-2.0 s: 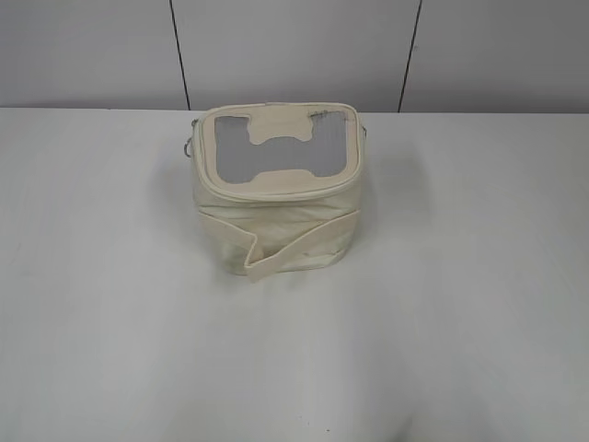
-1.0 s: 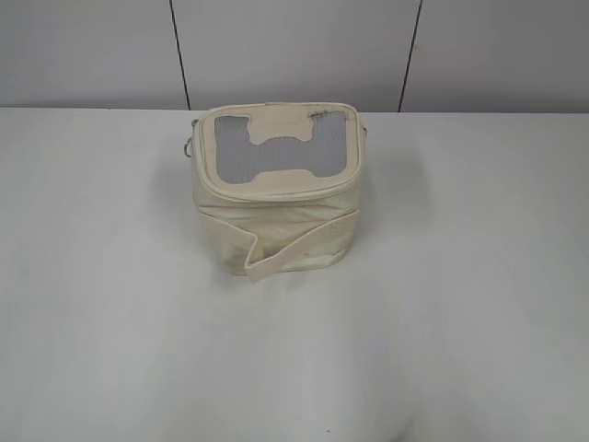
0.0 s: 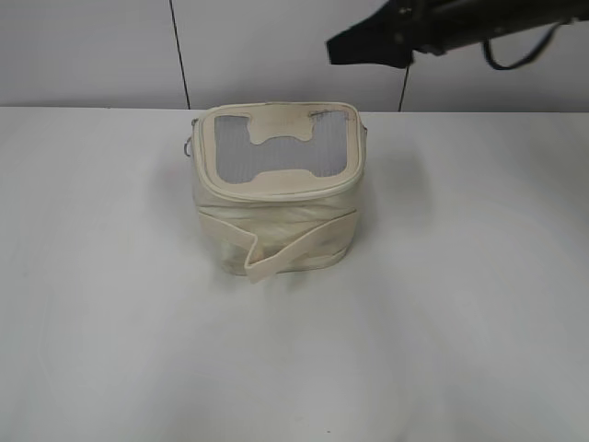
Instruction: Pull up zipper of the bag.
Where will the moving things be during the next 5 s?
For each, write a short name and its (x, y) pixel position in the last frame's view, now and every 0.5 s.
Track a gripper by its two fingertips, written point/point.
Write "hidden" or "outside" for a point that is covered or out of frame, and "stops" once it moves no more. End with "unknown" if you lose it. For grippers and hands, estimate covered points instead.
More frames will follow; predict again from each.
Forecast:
robot's left gripper: outside outside outside (93, 26)/(103, 25) (148, 136)/(166, 158) (171, 136)/(191, 162) (188, 142)/(201, 158) (201, 146)/(201, 147) (165, 150)/(166, 151) (178, 189)/(178, 189) (156, 156)/(178, 177)
robot's right gripper: (328, 49)/(345, 39) (235, 84)/(250, 76) (253, 119)/(258, 116) stops

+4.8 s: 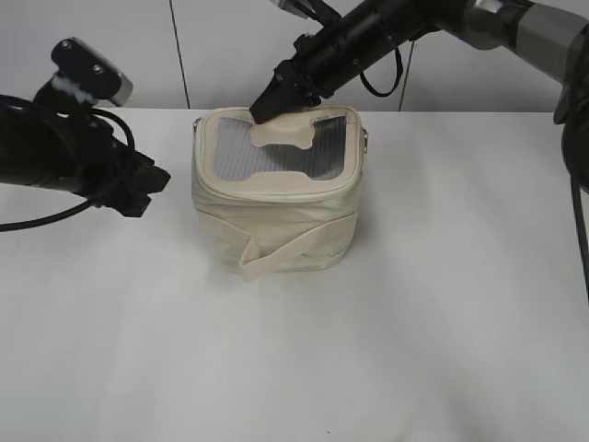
metal ring zipper pull: (195, 144) (197, 141) (198, 136) (200, 135) (202, 134) (202, 131) (201, 131) (200, 131) (194, 132) (186, 133) (182, 162)
robot's left gripper: (153, 167)/(165, 179) (176, 140)/(198, 162) (176, 139)/(194, 156) (183, 140)/(201, 157) (191, 138)/(208, 154) (189, 127)/(207, 142) (195, 130)/(211, 145) (208, 140)/(209, 140) (188, 121)/(189, 122) (172, 139)/(172, 140) (177, 172)/(177, 172)

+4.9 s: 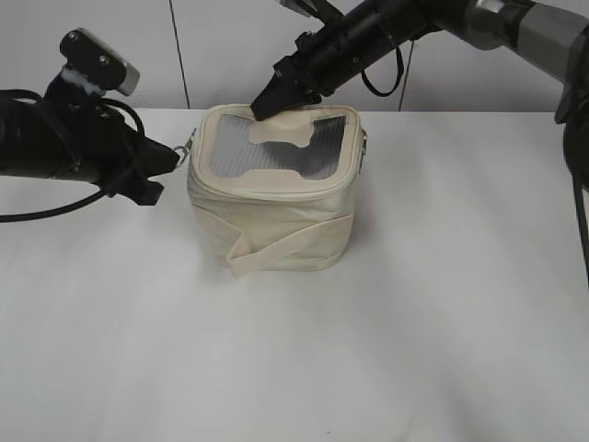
metal ring zipper pull: (182, 153) (182, 190) (254, 230) (279, 227) (297, 224) (297, 226) (297, 226) (298, 224) (303, 220) stops
metal ring zipper pull: (363, 152) (363, 152) (361, 148) (360, 147) (360, 146) (361, 146) (361, 146) (360, 146) (358, 150) (361, 160) (365, 171)
robot's left gripper: (175, 158)/(175, 159) (175, 205)/(176, 206) (252, 252)/(253, 253) (300, 246)/(304, 252) (244, 196)/(268, 209) (244, 27)/(259, 29) (315, 92)/(327, 105) (302, 107)/(315, 119) (304, 115)/(306, 117) stops
robot's right gripper: (254, 114)/(256, 114) (254, 114)/(256, 114) (252, 115)/(254, 115) (253, 112)/(257, 112) (346, 62)/(357, 67) (407, 146)/(417, 151) (403, 149)/(420, 153) (391, 156)/(408, 156) (368, 178)/(386, 173) (344, 160)/(365, 151) (343, 156)/(343, 156)

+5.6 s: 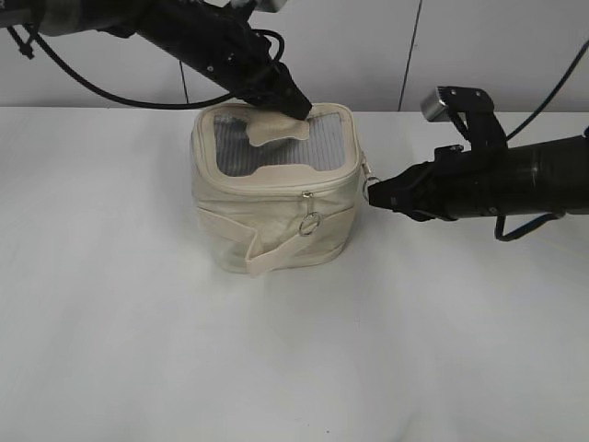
metal ring zipper pull: (309, 217) (313, 214) (268, 216) (270, 220) stops
metal ring zipper pull: (369, 183) (320, 211) (272, 208) (282, 219) stops
robot's left gripper: (303, 111)/(306, 112) (308, 109)/(310, 110) (313, 109)/(320, 111) (257, 55)/(273, 56) (133, 53)/(154, 55) outside stops
robot's right gripper: (371, 199)/(371, 199) (310, 234)/(310, 234) (245, 239)/(251, 237) (320, 258)/(352, 246) (522, 319)/(562, 301) outside stops

